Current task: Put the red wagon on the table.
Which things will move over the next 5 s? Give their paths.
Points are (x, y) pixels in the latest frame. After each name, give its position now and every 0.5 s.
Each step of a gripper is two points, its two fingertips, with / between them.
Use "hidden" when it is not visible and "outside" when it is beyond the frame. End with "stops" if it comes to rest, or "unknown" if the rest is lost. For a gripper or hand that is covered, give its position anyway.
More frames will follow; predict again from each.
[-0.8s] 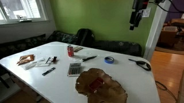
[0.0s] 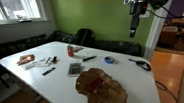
red toy wagon: (96, 85) (96, 85) (96, 85) (96, 85) (96, 85) (96, 85) (96, 85) (95, 84) (93, 83) (90, 80) (86, 74)
gripper: (133, 35)/(132, 37) (133, 48)/(140, 50) (137, 51)/(149, 53) (127, 52)/(139, 56) (110, 68)/(122, 75) (106, 73)/(119, 79) (89, 70)/(100, 80) (87, 76)/(97, 85) (85, 71)/(93, 80) (85, 75)/(89, 79) (85, 76)/(85, 77)

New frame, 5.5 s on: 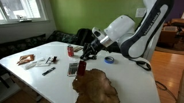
red toy wagon: (82, 68) (89, 58) (96, 48) (104, 48) (115, 57) (123, 53) (127, 55) (131, 59) (131, 66) (129, 74) (127, 81)
gripper: (81, 59)/(81, 60) (91, 35)/(91, 35) (93, 35)/(93, 35) (101, 41)/(101, 42) (109, 50)/(109, 51) (118, 46)/(118, 46) (120, 46)/(120, 46) (128, 53)/(128, 54) (127, 55)/(127, 56) (121, 68)/(122, 69) (121, 77)/(122, 79)

